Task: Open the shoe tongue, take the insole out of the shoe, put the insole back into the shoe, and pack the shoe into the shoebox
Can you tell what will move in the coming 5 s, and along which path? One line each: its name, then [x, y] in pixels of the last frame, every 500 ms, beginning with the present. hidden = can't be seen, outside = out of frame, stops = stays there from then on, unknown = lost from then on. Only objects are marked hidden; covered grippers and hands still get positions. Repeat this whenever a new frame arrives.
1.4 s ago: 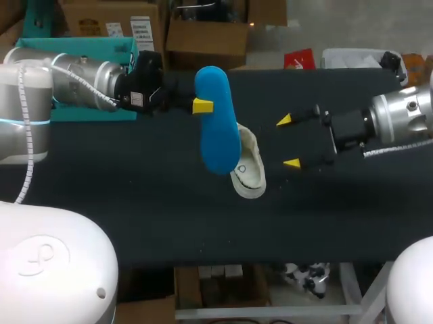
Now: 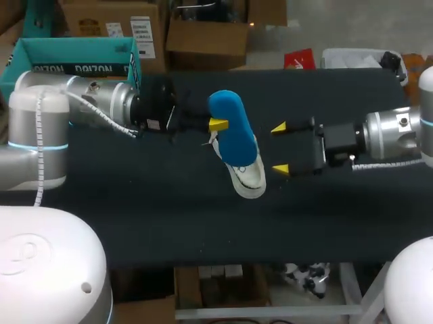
blue and white insole: [233, 130] [240, 133] [247, 136] [253, 140] [253, 149] [252, 159] [251, 167] [252, 171] [252, 172] stops
robot's left gripper: [222, 119] [233, 127] [242, 127] [244, 130] [219, 128] [212, 125] [210, 119] [208, 120] [208, 117] [211, 119] [212, 119]
robot's right gripper: [278, 152] [271, 155] [268, 157] [266, 157] [269, 164] [263, 174] [259, 185] [259, 185] [264, 190] [259, 187] [259, 187]

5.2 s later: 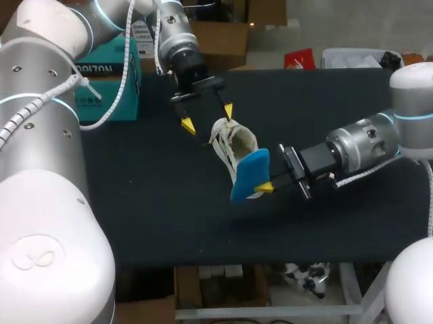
blue and white insole: [251, 175] [250, 174] [248, 174] [248, 172] [248, 169] [246, 164] [244, 162] [244, 163] [244, 159] [246, 160] [245, 163]
robot's left gripper: [212, 120] [212, 120] [212, 120] [204, 126] [202, 140] [204, 149] [212, 160] [229, 163] [233, 164] [233, 161] [234, 158]
robot's right gripper: [259, 187] [259, 187] [259, 187] [256, 187] [258, 181] [256, 174] [254, 171] [254, 174] [255, 175] [261, 172] [264, 170]

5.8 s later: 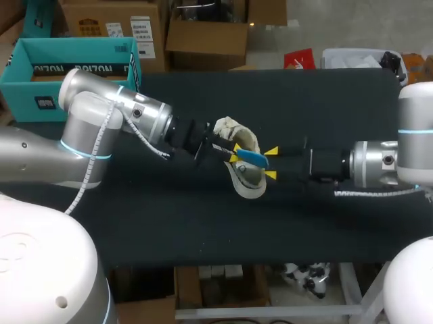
robot's right gripper: [269, 166] [267, 165] [261, 163] [260, 162] [259, 162] [258, 163] [261, 165] [260, 170] [260, 167] stops

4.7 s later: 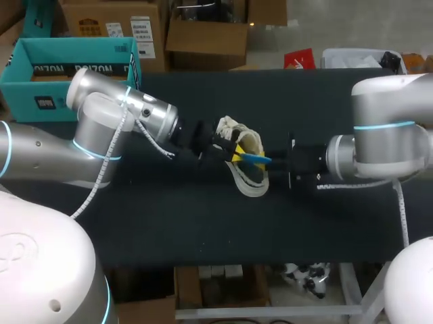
robot's left gripper: [241, 154] [246, 154] [246, 159] stops

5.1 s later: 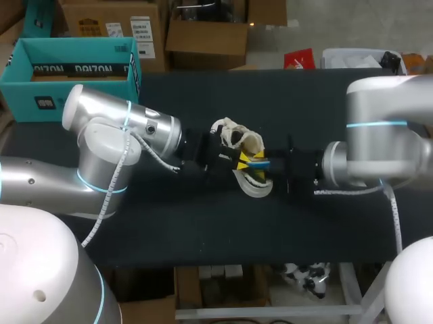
blue and white insole: [250, 163] [249, 163] [248, 162] [246, 161] [245, 161] [244, 160] stops
robot's left gripper: [244, 161] [244, 161] [243, 161] [245, 161] [233, 157] [210, 151] [198, 151] [184, 148] [176, 150] [176, 150] [182, 151]
robot's right gripper: [260, 166] [265, 170] [263, 169] [262, 169] [263, 177] [262, 175] [254, 169] [248, 174] [247, 177] [256, 168] [273, 166]

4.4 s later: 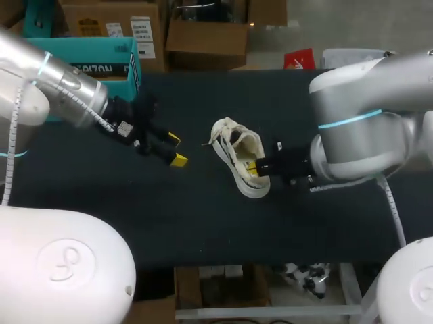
blue and white insole: [242, 159] [242, 159] [242, 159] [242, 159] [242, 159] [242, 159] [242, 159] [242, 159] [242, 159] [238, 159] [231, 149]
white sneaker: [241, 157] [241, 157] [241, 157] [241, 157] [241, 157] [241, 157] [241, 157] [241, 157] [241, 157] [237, 157] [231, 148]
robot's left gripper: [177, 148] [182, 150] [191, 157] [197, 156] [211, 157] [226, 147] [234, 150] [234, 154] [232, 152] [226, 149] [220, 139]
robot's right gripper: [254, 170] [269, 167] [290, 161] [302, 156] [312, 156] [322, 162] [328, 168] [333, 171] [343, 178] [349, 181] [352, 177]

